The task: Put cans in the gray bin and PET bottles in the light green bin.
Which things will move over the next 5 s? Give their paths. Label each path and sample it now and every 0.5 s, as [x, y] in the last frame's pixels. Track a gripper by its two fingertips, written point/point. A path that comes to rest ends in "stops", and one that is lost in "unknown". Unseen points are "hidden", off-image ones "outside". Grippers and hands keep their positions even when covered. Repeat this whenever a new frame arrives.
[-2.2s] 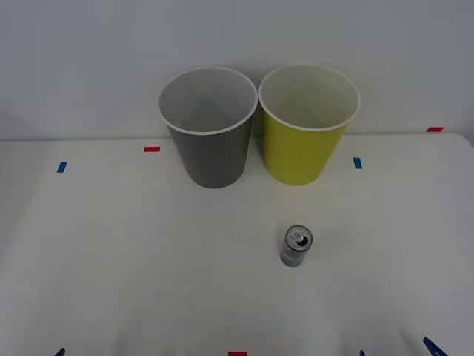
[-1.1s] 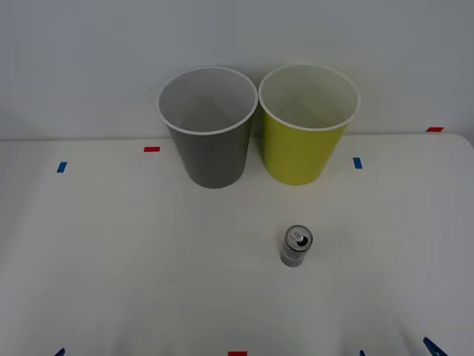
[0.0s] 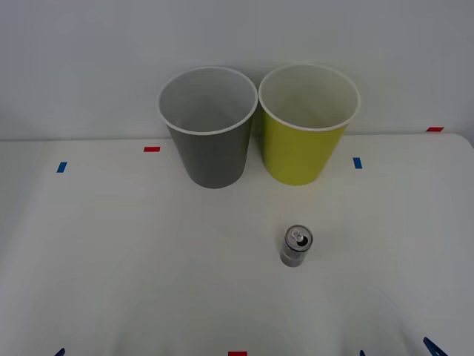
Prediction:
right gripper: [361, 351]/[424, 338] [361, 351]/[424, 338] [361, 351]/[424, 338] [360, 351]/[422, 338] [354, 350]/[417, 336] [349, 350]/[411, 334] [330, 329]/[389, 313] [303, 297]/[358, 281] [283, 268]/[335, 253] [275, 247]/[325, 234] [274, 237]/[322, 224]

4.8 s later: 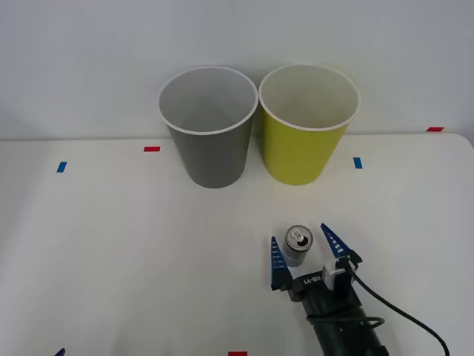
small silver drink can: [296, 245] [296, 245] [296, 245] [300, 241] [296, 235] [293, 221] [293, 188] [278, 144] [238, 87] [219, 57] hidden
right gripper: [273, 237]/[322, 224] [274, 236]/[321, 224] [275, 235]/[320, 223] [283, 227]/[311, 225] [281, 221]/[305, 218] [277, 208]/[299, 204] [274, 175]/[295, 169] [256, 132]/[277, 124] [216, 76]/[236, 70] [198, 47]/[217, 41] [186, 41]/[214, 33]

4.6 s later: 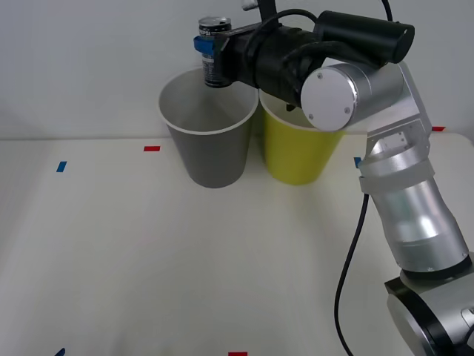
right gripper: [196, 42]/[214, 36] [183, 41]/[214, 32] [171, 40]/[213, 27] [174, 48]/[226, 30] [242, 87]/[296, 66] [308, 126]/[364, 104] [355, 169]/[414, 166] [361, 209]/[421, 208] [371, 266]/[428, 261] [393, 331]/[458, 324] [399, 350]/[466, 344]

